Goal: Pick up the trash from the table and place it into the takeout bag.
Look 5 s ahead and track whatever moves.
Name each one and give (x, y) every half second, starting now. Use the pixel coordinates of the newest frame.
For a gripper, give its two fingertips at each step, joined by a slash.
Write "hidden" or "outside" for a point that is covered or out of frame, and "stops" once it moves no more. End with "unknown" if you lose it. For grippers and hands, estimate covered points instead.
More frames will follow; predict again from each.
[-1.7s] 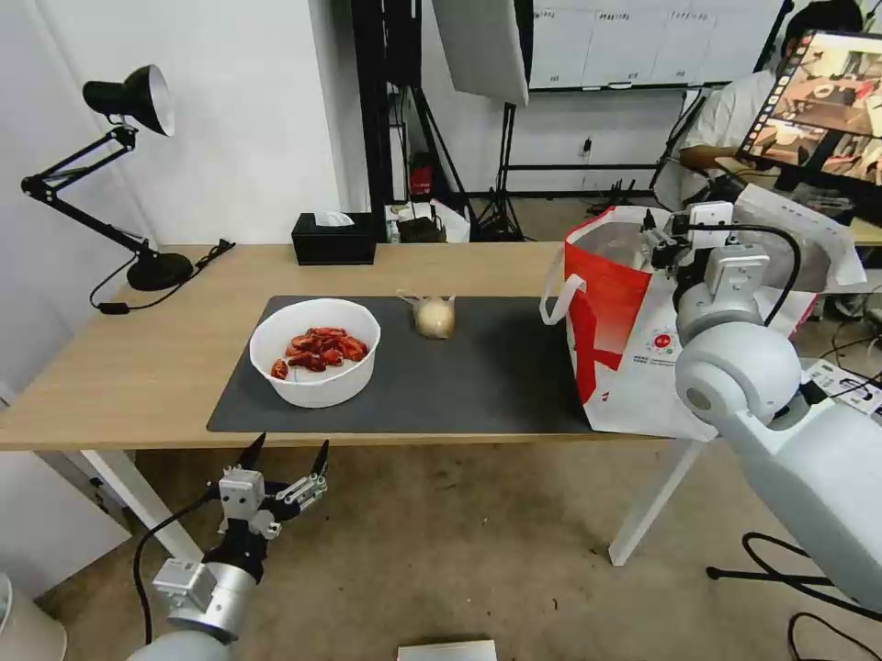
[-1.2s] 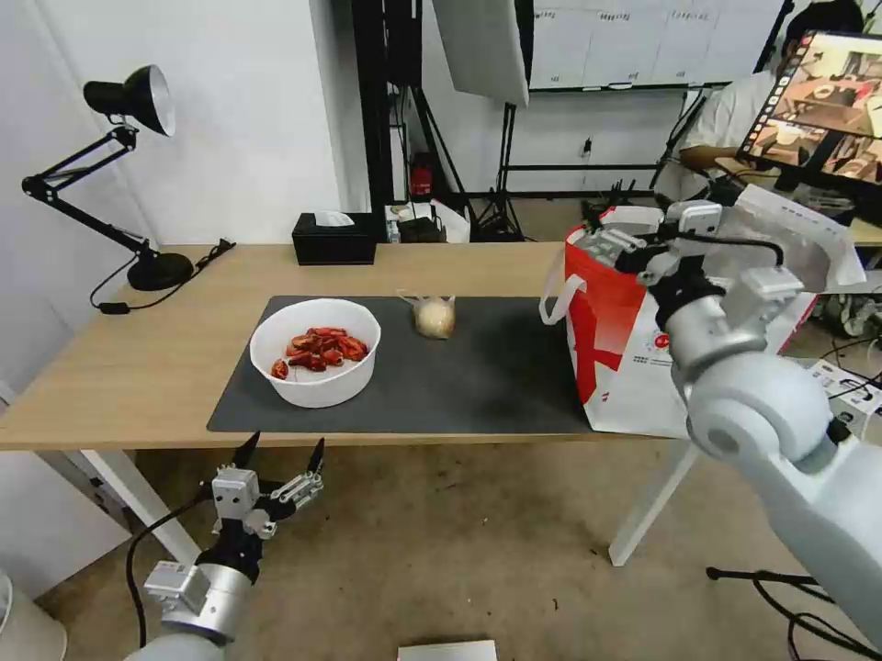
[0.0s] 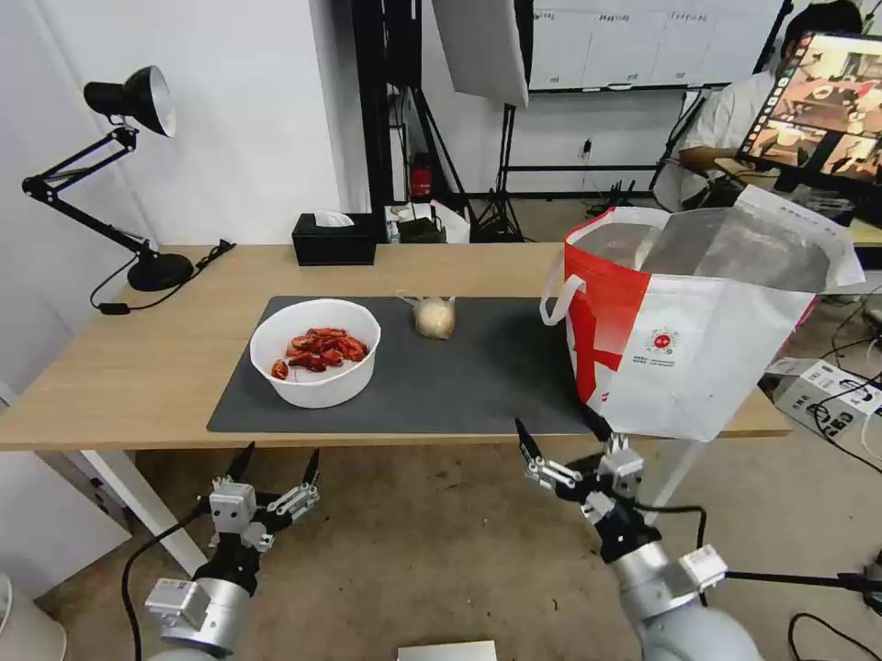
robot's left gripper: (252, 447)/(319, 452) (254, 461)/(320, 467) stops
robot's right gripper: (581, 407)/(519, 424) (597, 448)/(536, 458) (595, 443)/(534, 454) (592, 442)/(532, 453) (588, 439)/(527, 450) (557, 367)/(494, 386) (519, 319)/(463, 337) (494, 296)/(443, 301) (484, 296)/(434, 302) (474, 302)/(426, 311) (459, 306)/(415, 319)

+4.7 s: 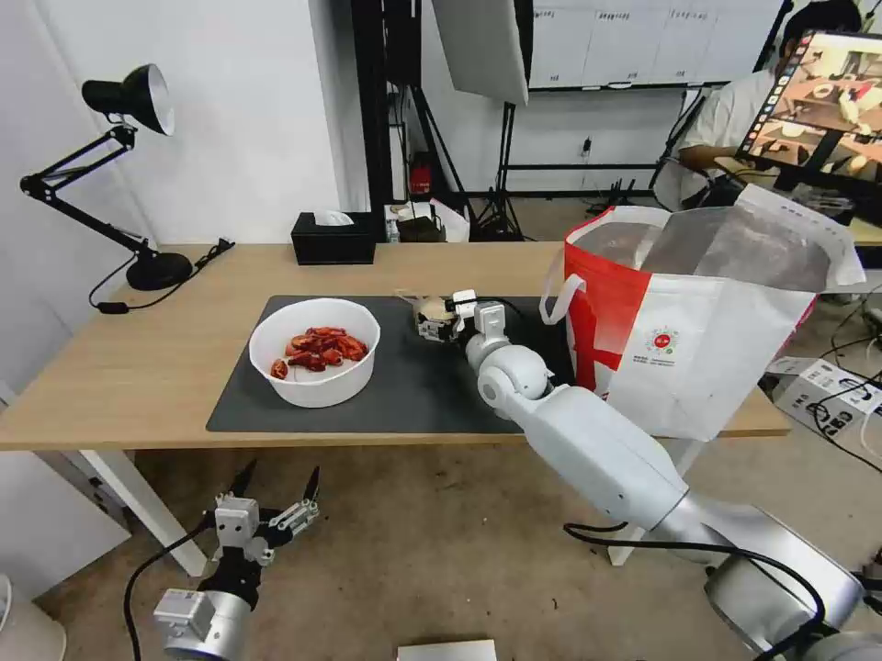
small plastic bag of beige food: (434, 317) (433, 316) (432, 316) (431, 315) (427, 313) (442, 300) (472, 263) (534, 212) (645, 186) (670, 200) hidden
robot's right gripper: (465, 306)/(419, 316) (459, 305)/(415, 319) (463, 305)/(419, 317) (454, 303)/(410, 315) (443, 312)/(419, 319) (445, 312)/(441, 313) (469, 260)/(465, 261) (532, 215)/(528, 217) (662, 196)/(658, 196) (687, 205)/(657, 208) (708, 199)/(633, 206)

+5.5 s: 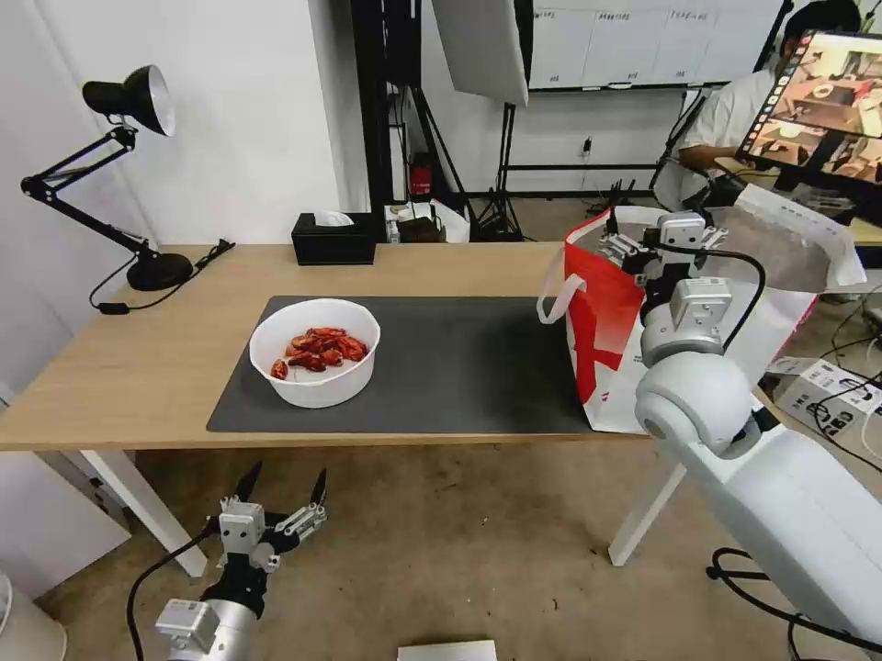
robot's left gripper: (259, 467)/(325, 472) (257, 464)/(325, 468) (256, 465)/(323, 469) (256, 465)/(323, 470) (215, 415)/(284, 415) (175, 357)/(245, 358) (209, 336)/(264, 320) (218, 357)/(270, 339) (223, 371)/(274, 350) (243, 374)/(278, 358) (258, 367)/(265, 364)
robot's right gripper: (690, 204)/(607, 209) (593, 269)/(524, 282) (585, 390)/(522, 401) (598, 438)/(536, 443) stops

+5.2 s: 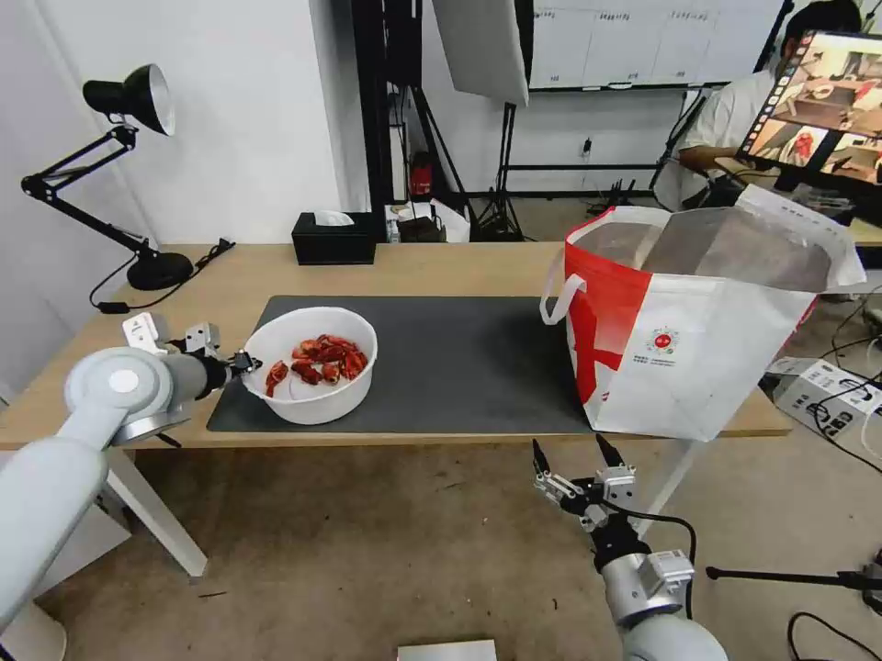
white bowl of crayfish: (310, 364) (349, 322) (397, 277) (466, 231) (535, 185) (592, 179) (643, 199) (674, 203) (669, 232) (657, 269) (645, 306)
robot's left gripper: (260, 362)/(260, 362) (269, 339)/(269, 339) (343, 266)/(344, 266) (397, 241)/(397, 241) (462, 191)/(462, 191) (552, 148)/(552, 148) (591, 175)/(592, 175) (600, 179)/(600, 180) (625, 188)/(626, 188) (633, 198)/(639, 199) (633, 196)/(677, 203)

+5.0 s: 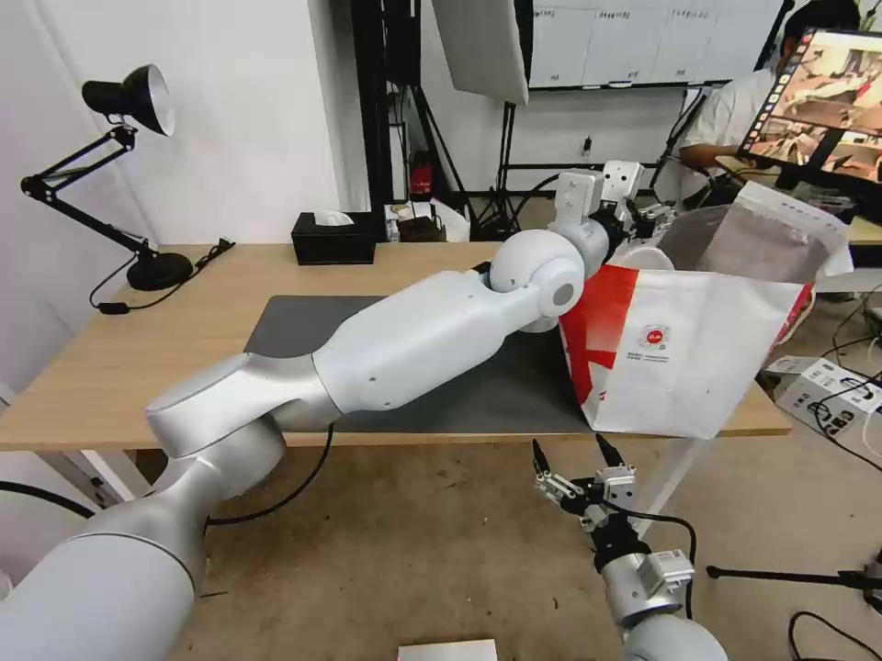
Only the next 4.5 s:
robot's left gripper: (633, 196)/(677, 203) (587, 183)/(657, 194) (501, 184)/(567, 195) (426, 207)/(485, 225) (329, 293)/(379, 319) (262, 352)/(317, 369) (228, 419)/(287, 424) (218, 439)/(279, 440) (220, 446)/(280, 447) (220, 445)/(280, 447)

